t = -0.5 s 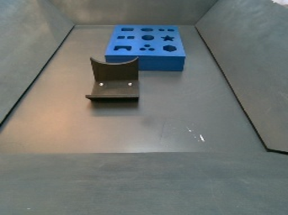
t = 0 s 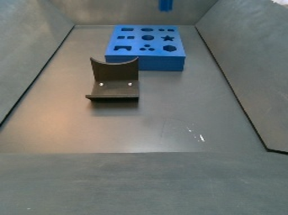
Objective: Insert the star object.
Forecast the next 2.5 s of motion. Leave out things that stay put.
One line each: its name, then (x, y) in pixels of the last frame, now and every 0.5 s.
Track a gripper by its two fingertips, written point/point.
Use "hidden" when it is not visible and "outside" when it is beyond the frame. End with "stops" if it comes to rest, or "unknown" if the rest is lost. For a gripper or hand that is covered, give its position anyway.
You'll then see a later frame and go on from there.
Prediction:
blue star peg: (166, 0) (168, 10) (170, 20) (170, 22) stops
robot gripper: outside (161, 6)/(177, 6) (163, 16)/(179, 15) (163, 18)/(179, 17) stops

